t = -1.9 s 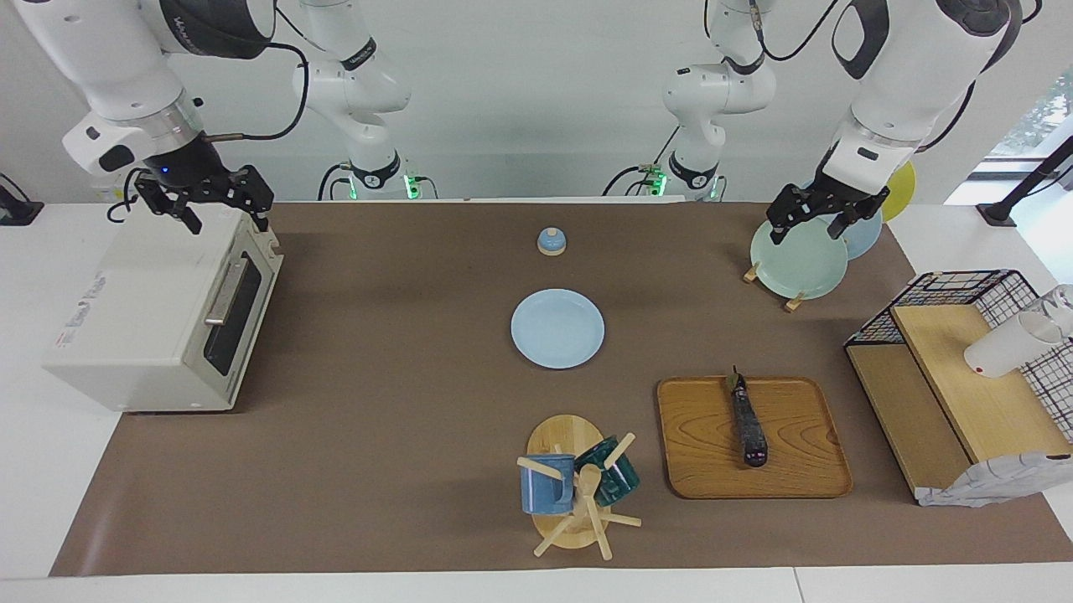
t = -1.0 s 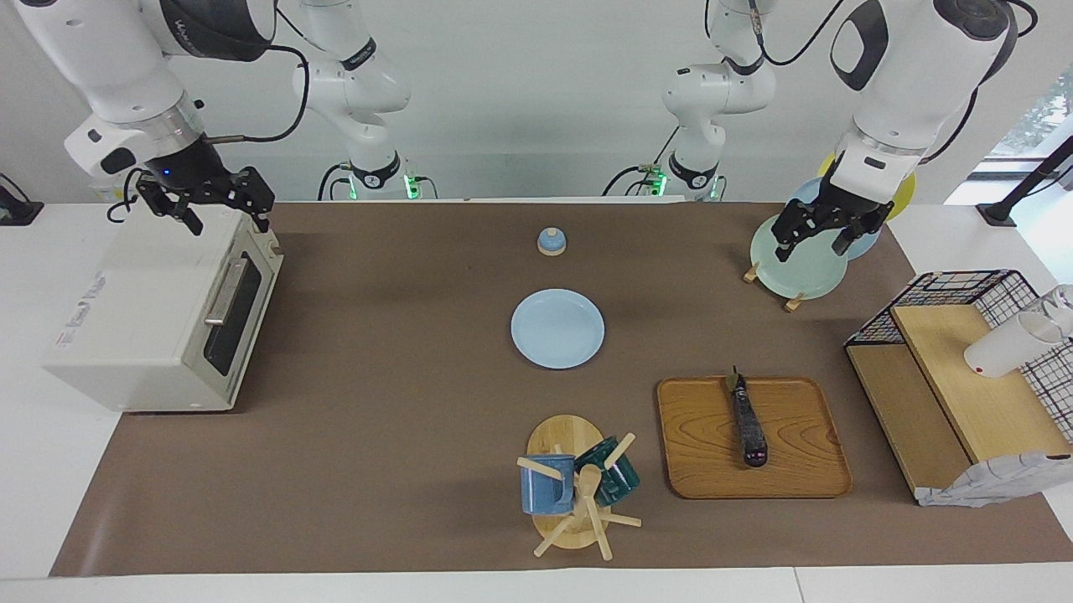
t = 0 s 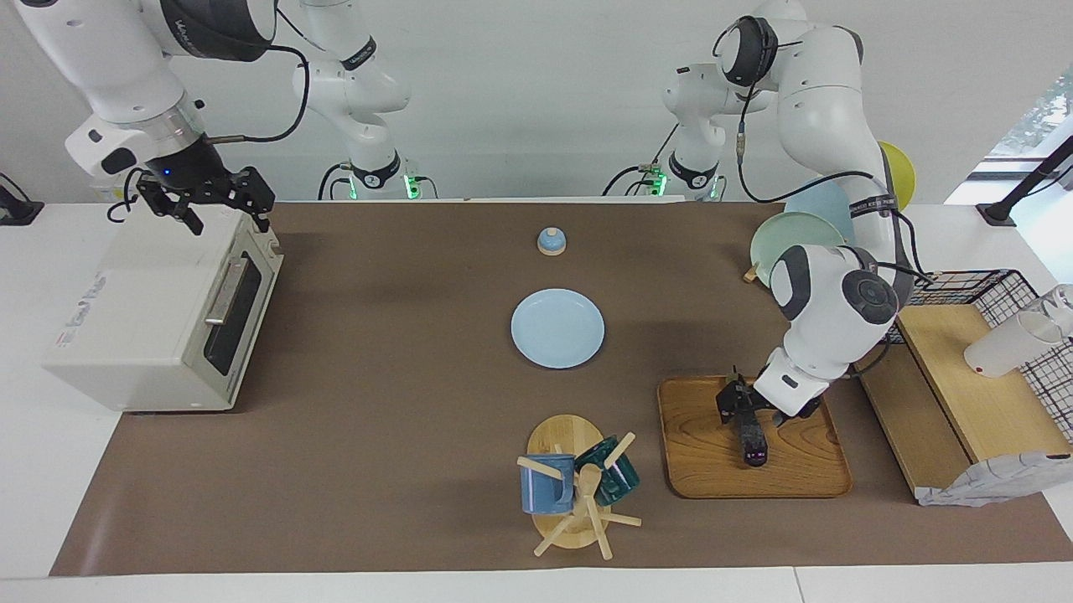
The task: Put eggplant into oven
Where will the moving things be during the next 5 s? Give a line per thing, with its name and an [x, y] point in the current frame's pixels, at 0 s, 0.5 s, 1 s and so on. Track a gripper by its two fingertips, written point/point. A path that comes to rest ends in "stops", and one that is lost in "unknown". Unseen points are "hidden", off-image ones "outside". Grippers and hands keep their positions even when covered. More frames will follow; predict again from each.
dark purple eggplant: [748, 420] [748, 420] [747, 420] [748, 378] [689, 317] [602, 293] [565, 307] [560, 320] stops
oven door with glass window: [238, 313] [238, 313] [238, 313] [238, 313] [238, 313] [238, 313] [238, 313] [238, 313] [238, 313] [246, 315] [268, 322]
robot's left gripper: [729, 420]/[777, 423] [726, 426]/[769, 430] [735, 428]/[763, 432] [747, 413]/[765, 415] [685, 301]/[704, 301] [580, 297]/[597, 298] [553, 318]/[569, 318] [554, 321]/[573, 322] [588, 311]/[634, 311] [754, 289]/[806, 289] [788, 241]/[842, 239]
robot's right gripper: [201, 231]/[263, 229] [201, 231]/[263, 229] [201, 231]/[263, 229] [203, 231]/[265, 228] [205, 231]/[267, 228] [233, 257]/[262, 257] [226, 276]/[226, 276] [225, 288]/[226, 288] [226, 291]/[226, 291] [257, 297]/[257, 297] [303, 320]/[304, 320]

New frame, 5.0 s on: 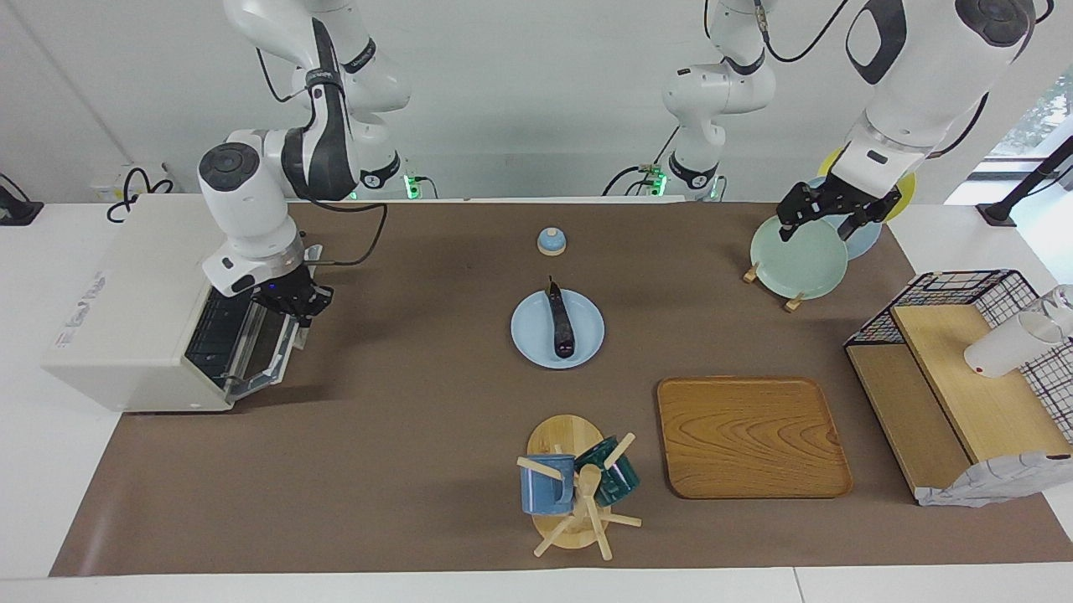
dark purple eggplant: [560, 322] [560, 322] [560, 322] [560, 322] [560, 322] [560, 322] [557, 320] [548, 318] [506, 317] [368, 320] [291, 294]
light blue plate: [557, 327] [557, 327] [557, 327] [557, 327] [557, 327] [557, 327] [553, 326] [545, 324] [504, 323] [367, 326] [290, 295]
oven door with glass window: [270, 323] [284, 333] stops
robot's right gripper: [306, 324]/[306, 324] [328, 347]/[329, 347] [335, 358]/[336, 358] [387, 353]/[390, 354] [527, 311]/[543, 313] [595, 318]/[621, 319] [592, 326]/[613, 326] [594, 327]/[600, 327] [560, 320]/[561, 320] [422, 328]/[423, 329] [341, 298]/[342, 299]

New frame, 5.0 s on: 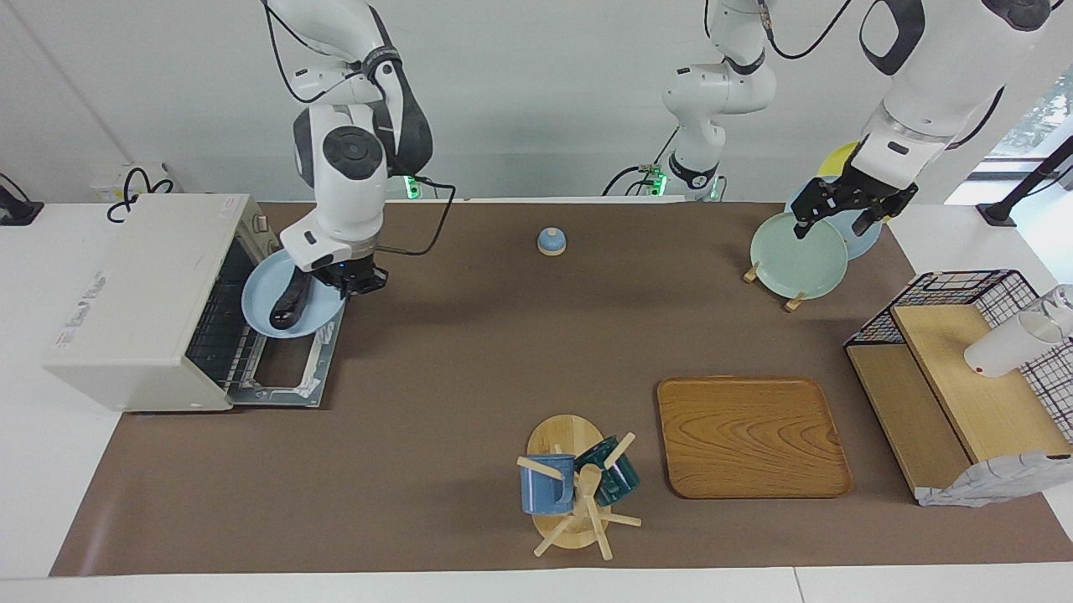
dark purple eggplant: [293, 293] [224, 310] [226, 309] [230, 307] [231, 307] [231, 307] [217, 304] hidden hidden hidden hidden
light blue plate: [292, 295] [233, 312] [238, 312] [241, 310] [241, 310] [241, 310] [225, 305] [205, 305] stops
oven door with glass window: [290, 338] [290, 338] [290, 338] [290, 338] [290, 338] [290, 338] [275, 327] [247, 315] [239, 313] stops
robot's right gripper: [344, 298]/[346, 298] [277, 313]/[279, 314] [268, 309]/[288, 312] [334, 324]/[334, 324] [357, 343]/[358, 343] [339, 343]/[340, 343] [316, 325]/[317, 325] [252, 298]/[253, 298] [242, 274]/[243, 274] [253, 260]/[257, 260] [245, 261]/[294, 261]

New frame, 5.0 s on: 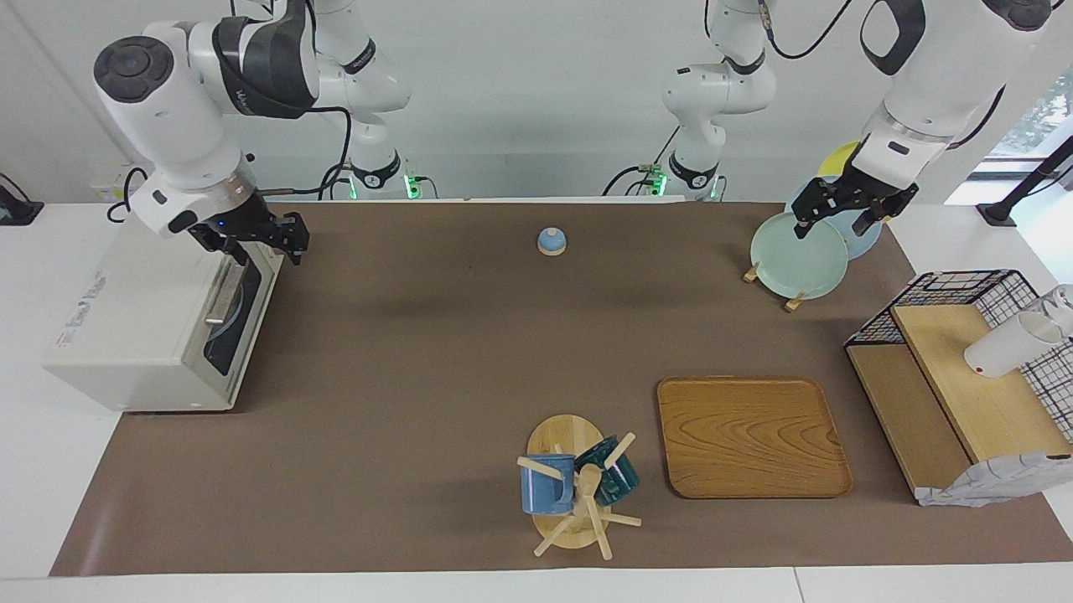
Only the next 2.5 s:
robot's right gripper: [246, 261]/[294, 261] [219, 233]/[281, 234] stops

